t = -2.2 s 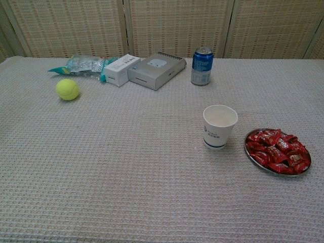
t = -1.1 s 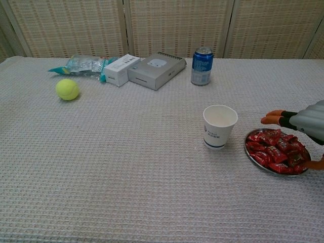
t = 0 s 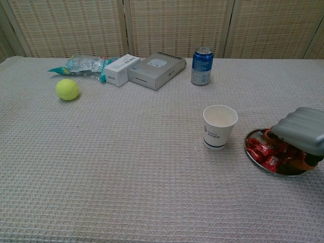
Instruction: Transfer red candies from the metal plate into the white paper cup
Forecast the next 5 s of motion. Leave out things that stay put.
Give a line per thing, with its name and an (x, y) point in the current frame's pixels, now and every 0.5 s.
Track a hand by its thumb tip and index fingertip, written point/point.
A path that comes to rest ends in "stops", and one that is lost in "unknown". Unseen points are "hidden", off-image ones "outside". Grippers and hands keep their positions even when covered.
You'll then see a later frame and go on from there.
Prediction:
red wrapped candy: (277, 154) (276, 152) (274, 144) (259, 118) (234, 107) (222, 112) (215, 117) (220, 124) stops
red wrapped candy: (279, 146) (278, 145) (278, 134) (266, 106) (241, 96) (229, 102) hidden hidden hidden hidden hidden
red wrapped candy: (260, 147) (261, 141) (266, 138) (269, 137) (269, 137) stops
red wrapped candy: (255, 147) (254, 143) (255, 140) stops
robot hand: (290, 162)/(270, 144) (284, 157)/(270, 145) (282, 147)/(270, 136) (266, 120)/(255, 111) (240, 109)/(230, 101) (229, 114)/(219, 105) (227, 114)/(213, 102) (228, 112)/(208, 93) (282, 137)/(248, 102) (295, 156)/(254, 117) (294, 171)/(249, 131)

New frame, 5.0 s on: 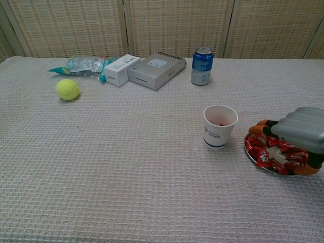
red wrapped candy: (271, 139) (271, 140) (272, 142) (274, 145) hidden hidden hidden hidden (281, 99) (246, 100) (226, 110)
red wrapped candy: (299, 157) (298, 159) (298, 160) (301, 161) (302, 163) hidden (315, 168) (317, 170) stops
red wrapped candy: (257, 141) (260, 143) (263, 145) (267, 150) (270, 154) (273, 157) (276, 158) (280, 156) stops
robot hand: (294, 171)/(249, 131) (290, 171)/(247, 136) (292, 170)/(250, 138) (290, 170)/(253, 143) (287, 168)/(253, 147) (285, 166)/(256, 149) (283, 159)/(262, 147) (281, 147)/(273, 143) (249, 94)/(247, 92) (219, 92)/(218, 91) (202, 100)/(200, 99)

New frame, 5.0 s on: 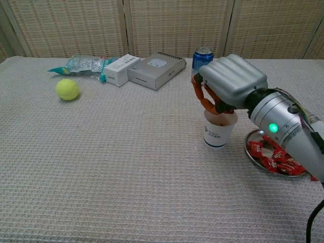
red wrapped candy: (226, 110) (217, 125) stops
red wrapped candy: hidden hidden (302, 138) (302, 138) (303, 140) (310, 145) (317, 151) (320, 153) hidden hidden hidden
red wrapped candy: hidden hidden (314, 147) (314, 147) (316, 148) (319, 150) (321, 153) (322, 155) hidden hidden hidden
robot hand: (202, 100)/(200, 99) (219, 107)/(202, 89) (279, 128)/(244, 86) (323, 160)/(288, 119) (323, 165)/(293, 129) (323, 163)/(299, 138) (323, 160)/(309, 149) (323, 159)/(313, 153) (323, 160)/(319, 156) (323, 157)/(323, 153) (300, 133)/(299, 129)

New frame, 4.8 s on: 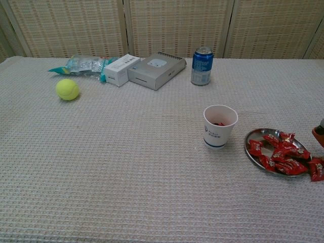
red wrapped candy: hidden (269, 100) (232, 108) (219, 116) stops
red wrapped candy: hidden (316, 153) (316, 153) (316, 153) (316, 153) (316, 153) (316, 155) (316, 158) (316, 153) (285, 126) (230, 109)
robot hand: (323, 152)/(323, 147) (263, 105)/(261, 101) (227, 113)/(222, 107) (233, 113)/(211, 89) (302, 140)/(272, 116) (323, 159)/(313, 137) (323, 165)/(311, 146) (323, 161)/(311, 152) (320, 155)/(317, 148) (286, 129)/(287, 121) (235, 111)/(229, 97)

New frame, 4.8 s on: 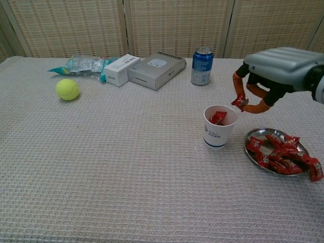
red wrapped candy: (240, 103) (216, 119) stops
red wrapped candy: (315, 170) (315, 170) (315, 170) (315, 170) (316, 170) (320, 173) (276, 123) (233, 112) (217, 119) stops
robot hand: (244, 108)/(241, 98) (223, 115)/(209, 97) (290, 146)/(267, 120) (323, 178)/(307, 153) (323, 180)/(305, 163) (323, 176)/(321, 168) (277, 128)/(277, 119) (234, 112)/(231, 101) (248, 118)/(233, 101) (323, 157)/(310, 133) outside

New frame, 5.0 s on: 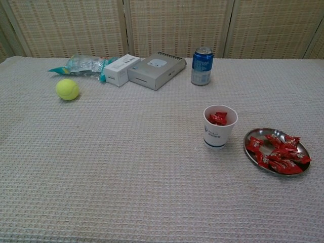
red wrapped candy: hidden hidden hidden (270, 102) (218, 107) (210, 112) (210, 114) stops
red wrapped candy: (278, 154) (278, 154) (278, 154) (278, 154) (278, 154) (278, 154) (278, 154) (278, 154) (279, 156) (280, 153) (256, 121)
robot hand: outside outside outside (273, 107)/(270, 96) (221, 110)/(218, 101) (221, 112)/(210, 96) (265, 134)/(246, 112) (280, 153)/(263, 135) (282, 163)/(272, 151) (281, 159)/(275, 149) (255, 127)/(251, 117)

